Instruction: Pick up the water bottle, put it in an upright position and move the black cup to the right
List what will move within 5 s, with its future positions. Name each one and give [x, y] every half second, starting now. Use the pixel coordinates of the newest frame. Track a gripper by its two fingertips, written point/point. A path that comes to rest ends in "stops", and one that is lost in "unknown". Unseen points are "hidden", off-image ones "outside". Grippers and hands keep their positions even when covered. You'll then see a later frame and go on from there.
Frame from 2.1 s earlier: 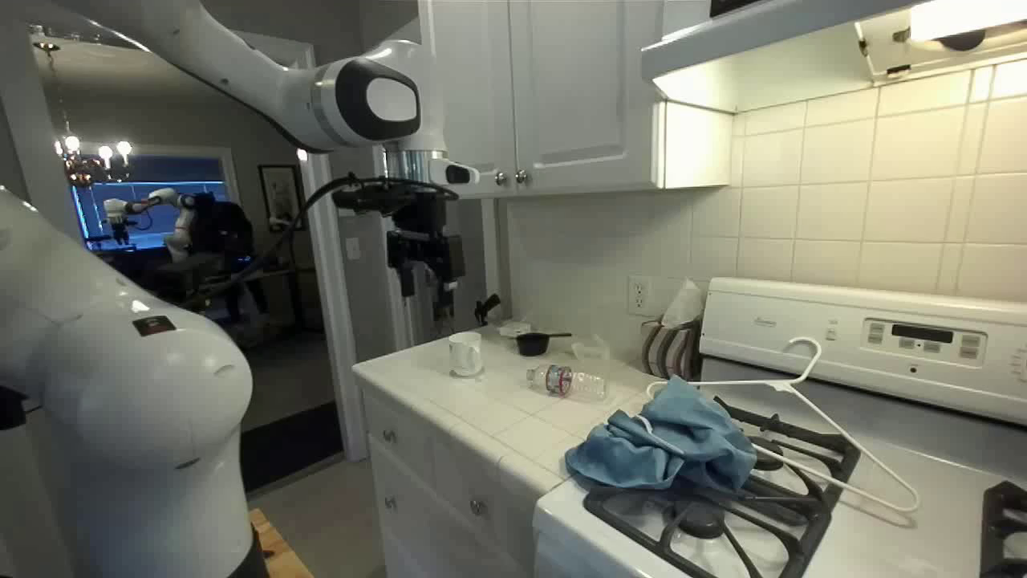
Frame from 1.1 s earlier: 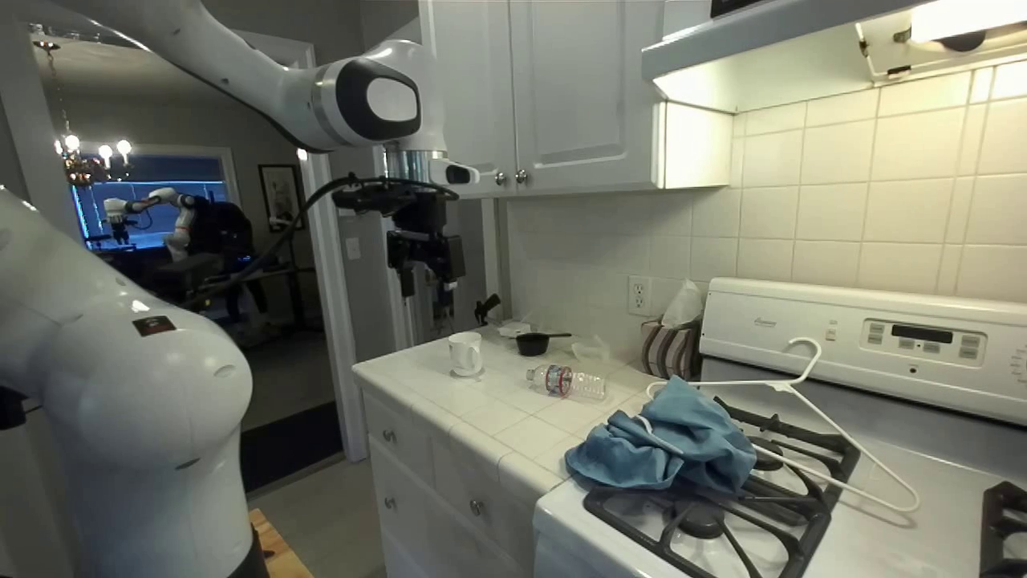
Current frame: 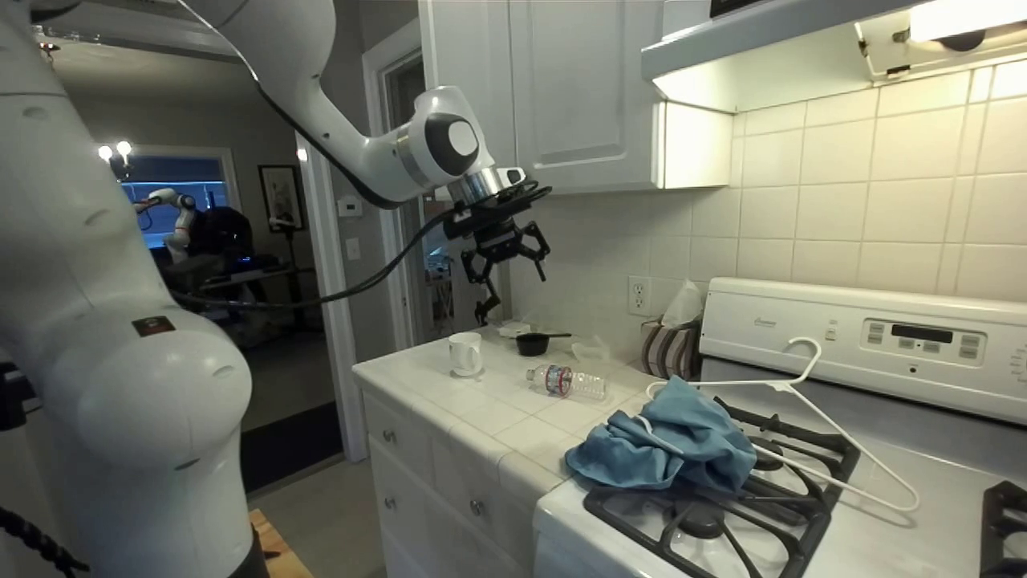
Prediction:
gripper: [543, 279]/[500, 297] [562, 283]/[525, 303] [563, 285]/[528, 306] [543, 320]/[518, 339] [548, 339]/[531, 358] [537, 352]/[522, 370] [541, 357]/[526, 375] [538, 362]/[525, 378] [543, 369]/[533, 381] [541, 375]/[534, 382] [539, 364]/[532, 371]

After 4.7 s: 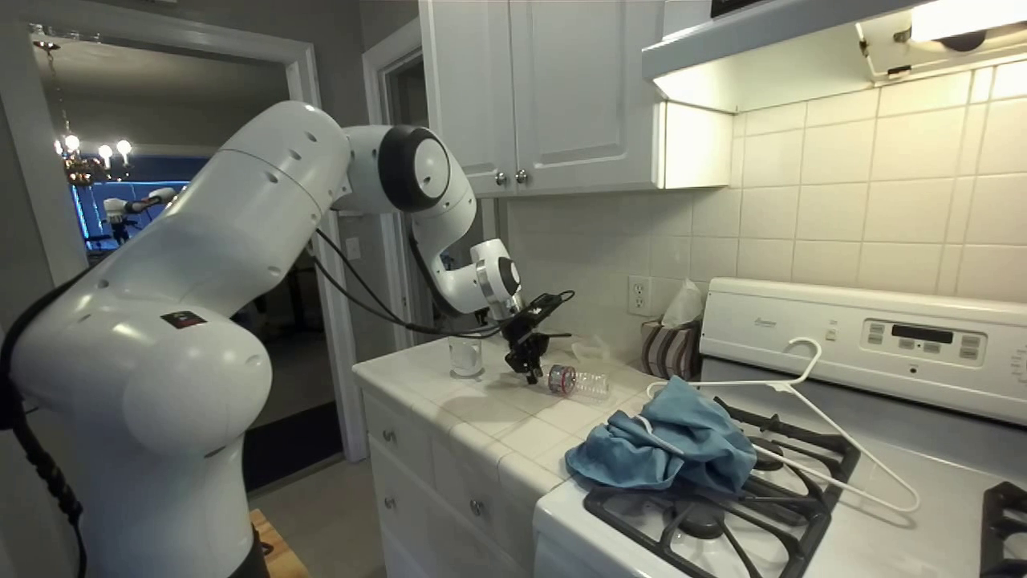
clear plastic water bottle: [573, 382] [559, 366] [543, 351] [542, 334] [552, 307] [540, 315] hidden hidden hidden hidden hidden
gripper: [540, 375]/[535, 381] [533, 351]/[526, 357] [523, 321]/[513, 327] [527, 301]/[515, 307] [541, 264]/[530, 270] [529, 261]/[516, 265] [501, 278]/[488, 281] [486, 295]/[474, 297] [493, 298]/[482, 300] [500, 296]/[489, 298] [511, 290]/[501, 293]

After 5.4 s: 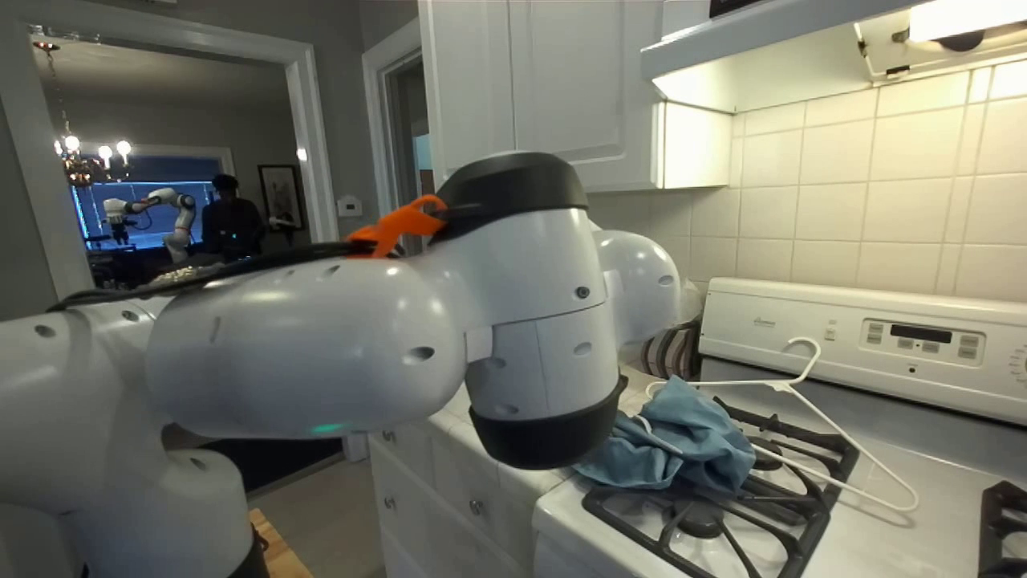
gripper: [509, 296]/[500, 300] [504, 300]/[496, 303] [506, 302]/[498, 305] [504, 311]/[496, 314] [496, 317]/[489, 321] [499, 315]/[483, 323] [505, 315]/[483, 325] [519, 325]/[493, 336] [535, 322]/[506, 337] [557, 307]/[526, 329] [597, 289]/[573, 320]

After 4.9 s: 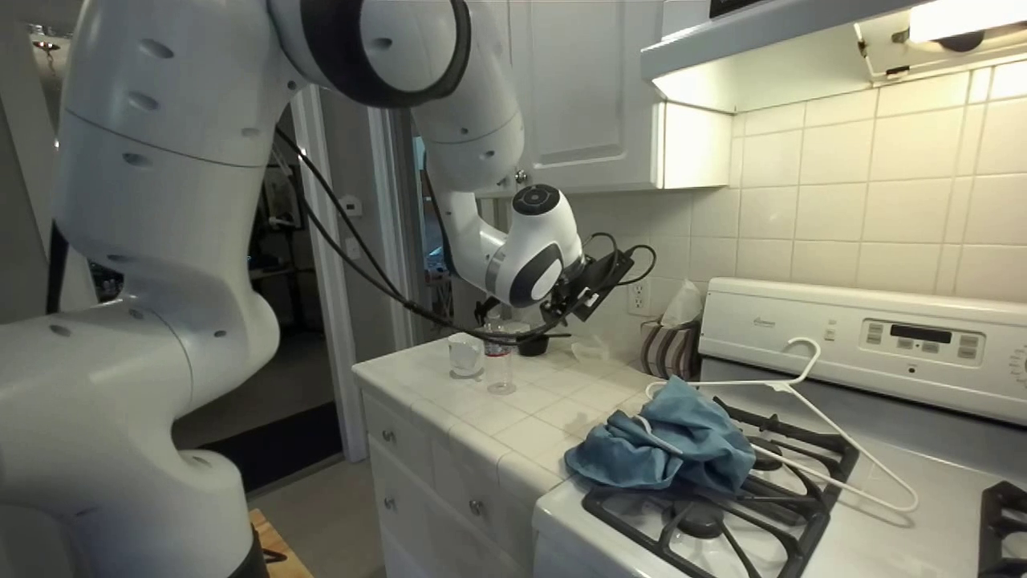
gripper: [591, 292]/[566, 322] [628, 275]/[612, 312] [639, 294]/[626, 334] [604, 292]/[597, 328] [584, 297]/[583, 329] [575, 314]/[579, 344] [559, 307]/[563, 335] [557, 309]/[561, 337] [568, 323]/[571, 350] [558, 319]/[563, 344] [542, 326]/[547, 346]

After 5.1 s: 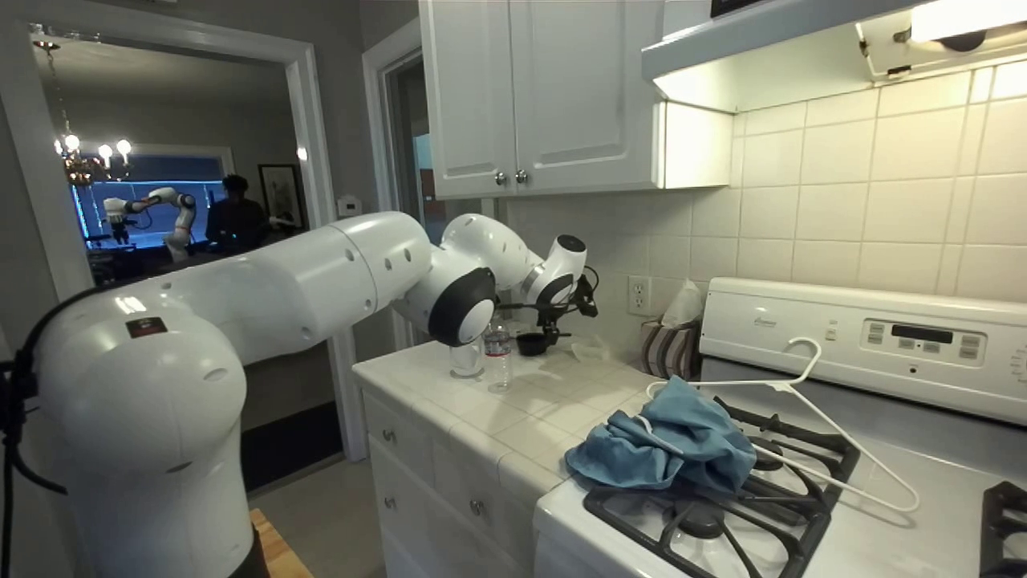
clear plastic water bottle: [499, 355] [499, 355] [499, 355] [499, 355] [499, 355] [499, 355] [498, 355] [496, 364] [495, 389] [494, 402] [493, 402]
black measuring cup: [536, 342] [536, 342] [535, 341] [532, 338] [539, 341] [560, 338] [574, 336] [585, 333] [577, 343] [574, 350] [576, 354]
gripper: [541, 327]/[546, 347] [535, 338]/[537, 349] [531, 344]/[533, 349] [532, 346]/[532, 346] [542, 351]/[542, 351] [563, 346]/[563, 346] [569, 350]/[569, 351] [581, 334]/[580, 335] [570, 348]/[570, 348] [553, 364]/[553, 364] [539, 357]/[539, 357]

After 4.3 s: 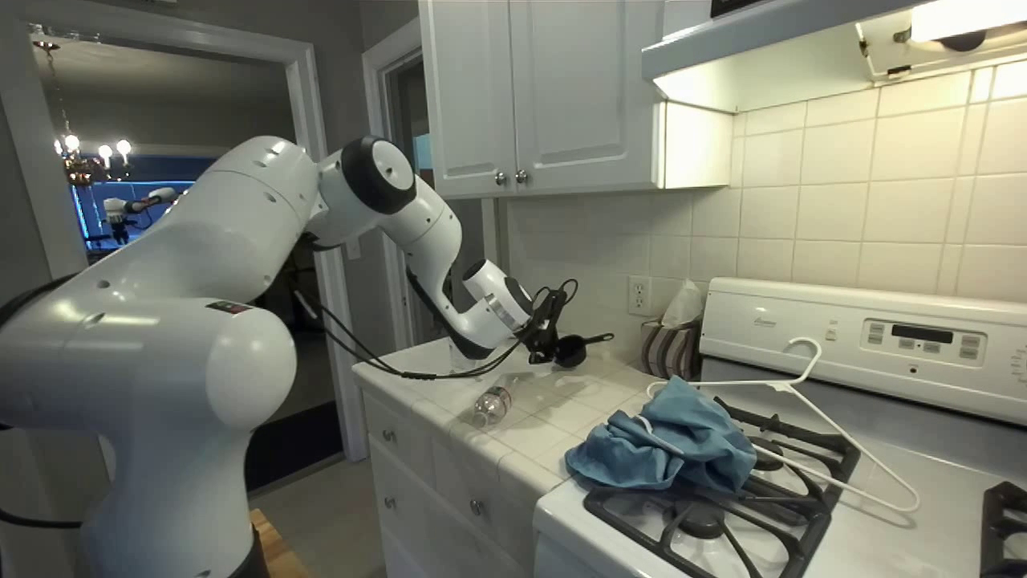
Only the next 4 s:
black measuring cup: [573, 348] [575, 352] [577, 356] [582, 358] [579, 367] [574, 388] [570, 403] [572, 417] [576, 425]
gripper: [560, 359]/[559, 360] [550, 354]/[549, 354] [540, 364]/[539, 364] [559, 368]/[558, 369] [552, 379]/[551, 379] [550, 394]/[549, 395] [532, 410]/[531, 410] [562, 412]/[554, 415] [571, 393]/[543, 404]

